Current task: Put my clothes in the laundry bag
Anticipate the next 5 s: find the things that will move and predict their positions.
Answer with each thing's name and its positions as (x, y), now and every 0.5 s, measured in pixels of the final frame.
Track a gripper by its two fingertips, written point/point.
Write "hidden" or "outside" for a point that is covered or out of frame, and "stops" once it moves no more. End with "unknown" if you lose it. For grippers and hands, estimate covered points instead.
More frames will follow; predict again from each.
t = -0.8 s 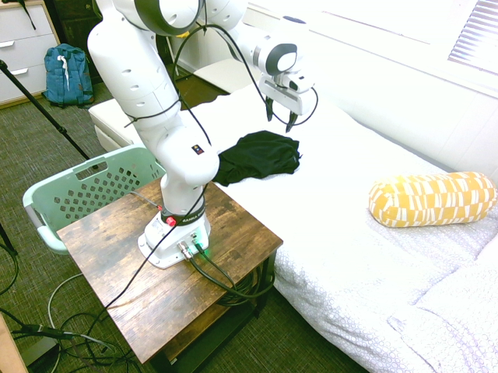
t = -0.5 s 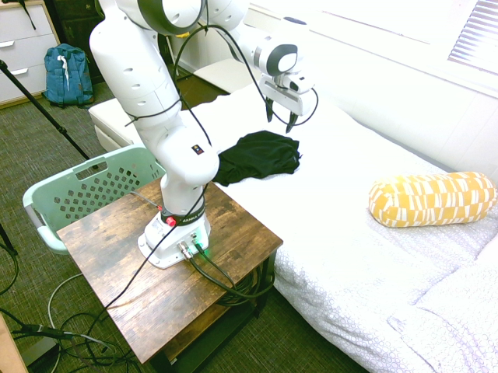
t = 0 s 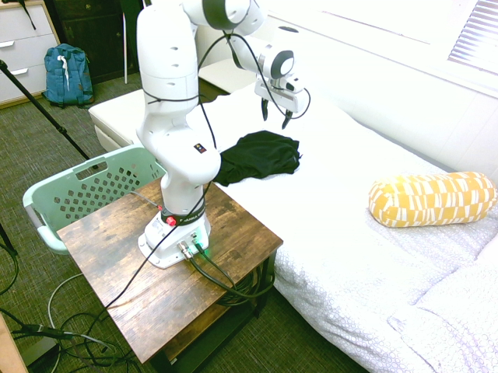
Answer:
black garment: (255, 157) (255, 157) (255, 157) (254, 159) (254, 160) (254, 161) (254, 160) (254, 157) (249, 151) (211, 146) (142, 167)
robot gripper: (265, 120)/(283, 128) (261, 134)/(277, 142) (255, 151)/(270, 161) (246, 160)/(261, 169) (249, 163)/(261, 170) (252, 165)/(261, 171) (256, 165)/(260, 167) (258, 147)/(262, 149) (251, 127)/(256, 128) (205, 118)/(211, 117) (133, 146)/(139, 144)

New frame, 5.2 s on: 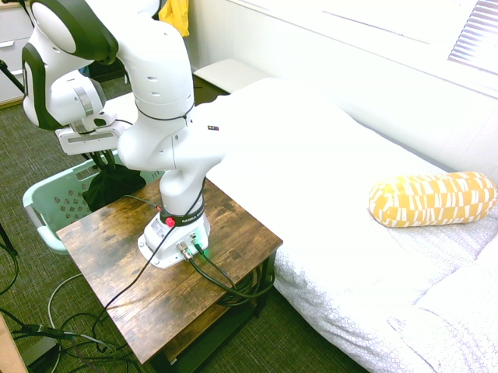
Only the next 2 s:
black garment: (114, 190) (116, 194) (116, 203) hidden hidden
robot gripper: (106, 171)/(113, 169) (109, 176)/(117, 174) (110, 181)/(121, 178) (122, 162)/(140, 159) (141, 138)/(160, 135)

